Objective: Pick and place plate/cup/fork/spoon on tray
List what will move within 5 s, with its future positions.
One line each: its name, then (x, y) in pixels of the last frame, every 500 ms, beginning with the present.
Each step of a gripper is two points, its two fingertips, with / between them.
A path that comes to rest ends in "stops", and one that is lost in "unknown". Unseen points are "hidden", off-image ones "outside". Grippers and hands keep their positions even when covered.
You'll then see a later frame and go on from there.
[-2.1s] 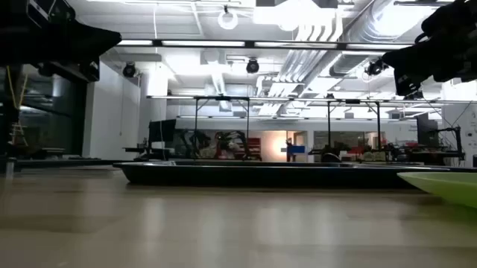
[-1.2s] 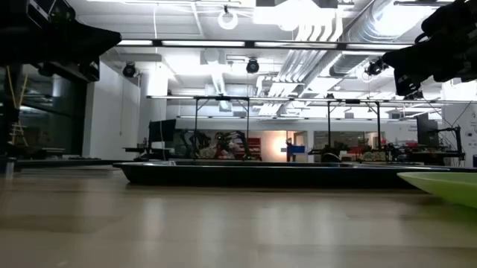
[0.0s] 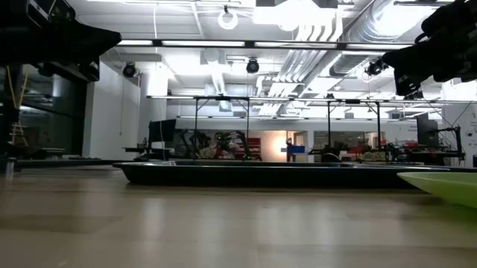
green plate: (468, 189) (468, 189) (468, 189) (468, 189) (468, 189) (468, 189) (468, 189) (468, 189) (468, 189) (467, 176) (466, 162)
robot's right gripper: (387, 58)/(387, 58) (387, 58)/(387, 58) (387, 58)/(387, 58) (387, 58)/(387, 58) (387, 58)/(387, 58) outside (423, 81)/(422, 98) outside outside outside outside

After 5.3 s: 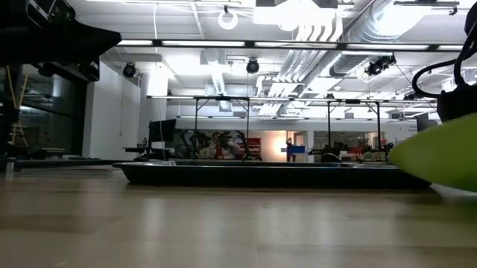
green plate: (466, 154) (447, 136) (429, 118) (396, 122) (379, 142) (376, 148) (376, 148) (376, 148) (376, 148) (376, 148) (370, 147)
robot's right gripper: outside outside (472, 76)/(472, 76) (364, 37)/(364, 37) (331, 56)/(331, 56) (332, 56)/(332, 56) (330, 57)/(330, 58) outside (418, 40)/(391, 64) (423, 120)/(387, 123) (407, 149)/(386, 144)

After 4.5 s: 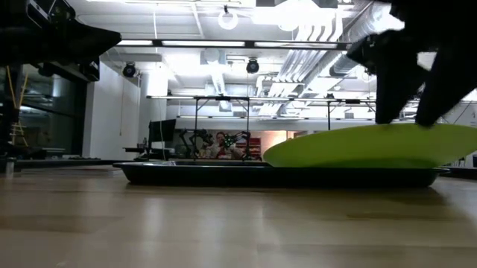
green plate: (376, 148) (367, 146) (329, 135) (286, 126) (289, 139) stops
robot's right gripper: (423, 127)/(388, 128) (407, 150)/(388, 145) (341, 88)/(340, 88) (296, 111)/(296, 111) (296, 121)/(296, 121) stops

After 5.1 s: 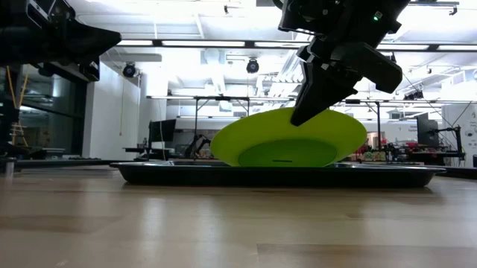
green plate: (288, 139) (288, 139) (288, 140) (289, 167) stops
robot's right gripper: (295, 124)/(295, 124) (295, 124)/(295, 124) (295, 125)/(295, 124) (292, 113)/(288, 109) (367, 131)/(363, 128) (387, 136)/(386, 136) (382, 133)/(382, 133) (384, 159)/(384, 159) (373, 161)/(373, 161) (368, 159)/(368, 159) (339, 156)/(339, 156)

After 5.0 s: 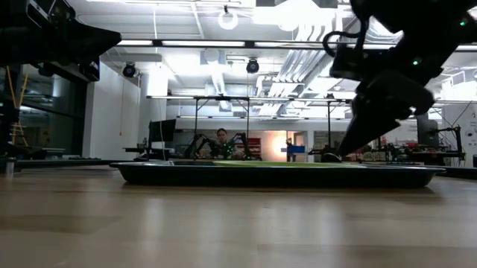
green plate: (289, 167) (289, 167) (289, 167) (289, 167) (282, 167) (275, 167) (269, 167) stops
robot's right gripper: (339, 156)/(339, 156) (305, 168)/(305, 168) (293, 163)/(293, 163) (282, 152)/(282, 152) (262, 173)/(262, 173) (248, 171)/(248, 171) (258, 141)/(258, 141) (264, 145)/(264, 145) (304, 145)/(304, 145) (355, 132)/(355, 132) (370, 158)/(385, 157)

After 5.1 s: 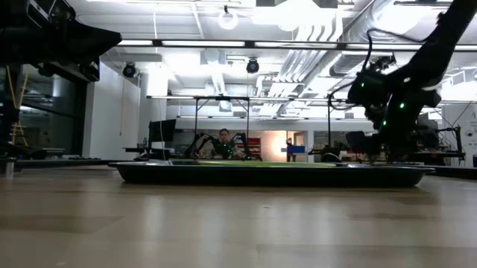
metal fork: hidden hidden hidden (379, 159) (366, 145) (367, 134) (361, 159) (366, 168) (367, 170) hidden hidden
robot's right gripper: (371, 163)/(388, 163) (375, 178)/(388, 177) (378, 178)/(378, 177) (375, 157)/(375, 157) (350, 147)/(350, 147) (349, 131)/(349, 131) (362, 160)/(362, 160) (362, 172)/(362, 172) (362, 175)/(365, 175) (359, 176)/(372, 174) (357, 162)/(370, 158)

